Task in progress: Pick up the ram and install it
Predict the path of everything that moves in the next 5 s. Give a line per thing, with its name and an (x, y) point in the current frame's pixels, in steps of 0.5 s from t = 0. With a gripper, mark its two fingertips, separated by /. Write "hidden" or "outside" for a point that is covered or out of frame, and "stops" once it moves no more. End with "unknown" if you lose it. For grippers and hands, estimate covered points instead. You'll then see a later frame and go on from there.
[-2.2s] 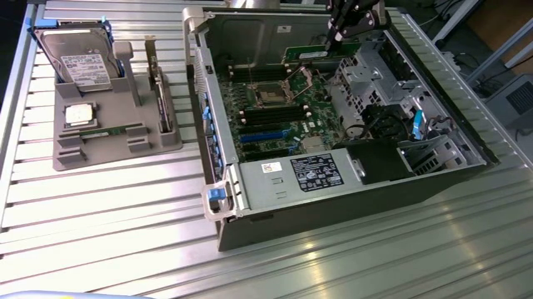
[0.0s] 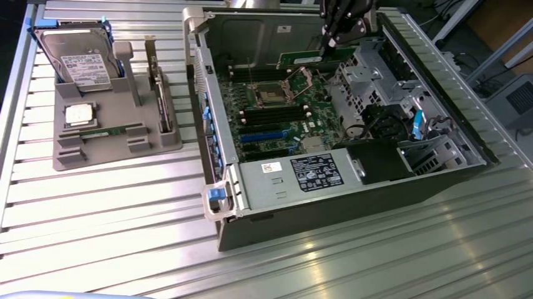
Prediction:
green RAM stick: (316, 58) (315, 60) (314, 61) (314, 63) (313, 64) (313, 66) (312, 67) (311, 68) stops
black robot gripper: (322, 57)/(321, 52) (322, 59)/(320, 54) (321, 60)/(319, 55) (320, 62)/(319, 57) (320, 63)/(318, 58) (319, 65)/(317, 60) (318, 66)/(316, 61) (317, 67)/(316, 62) stops

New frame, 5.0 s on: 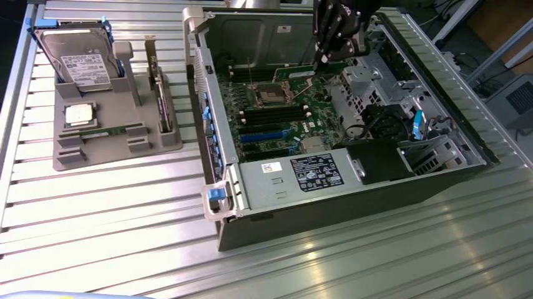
green RAM stick: (310, 71) (309, 73) (309, 74) (308, 75) (307, 77) (307, 78) (306, 79) stops
black robot gripper: (316, 71)/(314, 66) (315, 72)/(313, 67) (315, 73)/(313, 68) (314, 74)/(312, 69) (313, 76)/(311, 71) (312, 77)/(310, 72) (311, 78)/(310, 73) stops

